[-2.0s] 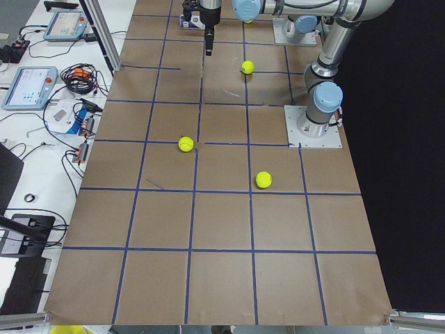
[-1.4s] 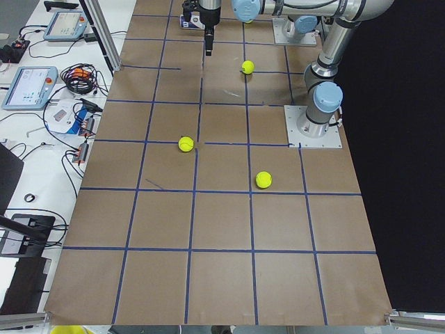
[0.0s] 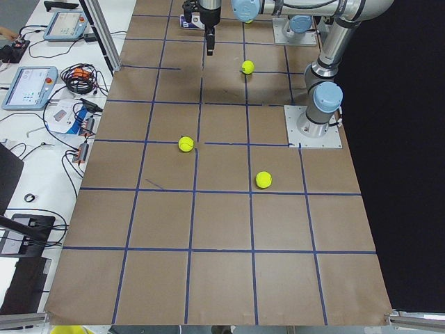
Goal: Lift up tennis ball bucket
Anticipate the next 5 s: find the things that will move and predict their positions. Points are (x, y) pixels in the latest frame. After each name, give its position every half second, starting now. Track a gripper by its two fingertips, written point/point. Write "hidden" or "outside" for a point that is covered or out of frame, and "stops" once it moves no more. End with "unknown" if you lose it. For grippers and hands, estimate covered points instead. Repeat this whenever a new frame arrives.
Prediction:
clear tennis ball can: (194, 22) (194, 22) (194, 22) (194, 22) (194, 22) (186, 27) (179, 33) (178, 41) (181, 50) (183, 59) (182, 61)
robot's right gripper: (203, 8)/outside (201, 16)/(201, 7) (199, 23)/(200, 14) (198, 28)/(199, 19) (197, 27)/(198, 21) (192, 24)/(189, 18) (186, 34)/(177, 29) (185, 49)/(174, 46) (187, 57)/(176, 56) (189, 60)/(177, 59) (189, 59)/(173, 57)

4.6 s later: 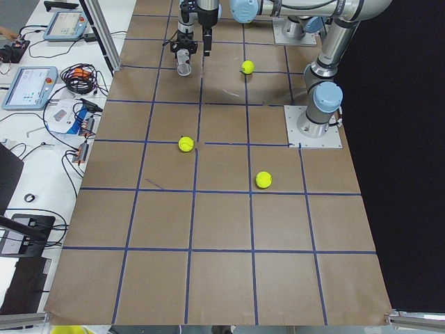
robot's left gripper: (207, 56)/(206, 42) (207, 56)/(206, 42) (206, 57)/(205, 43) (202, 67)/(199, 51) (191, 78)/(187, 61) (188, 77)/(185, 60) (188, 76)/(185, 58) (187, 75)/(184, 57) (189, 72)/(185, 54) (186, 75)/(183, 59) (183, 74)/(181, 63)
robot's right gripper: (189, 60)/(177, 59) (189, 59)/(173, 57) (183, 51)/(167, 46) (180, 22)/(167, 13) (193, 1)/outside outside outside stops

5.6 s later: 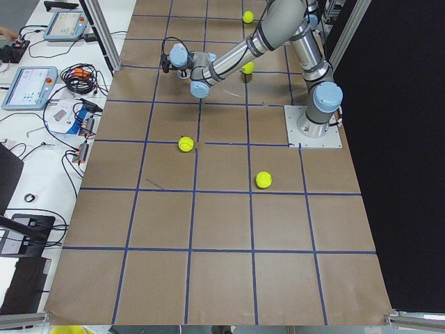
clear tennis ball can: (182, 62) (181, 56) (179, 49) (174, 59) (170, 67) (172, 69) stops
robot's left gripper: (184, 67)/(183, 63) (182, 51)/(181, 50) (179, 41)/(179, 40) (174, 48)/(175, 47) (178, 58)/(178, 57) (180, 58)/(182, 54) (181, 47)/(185, 35) (204, 47)/(206, 33) (215, 51)/(215, 38) stops

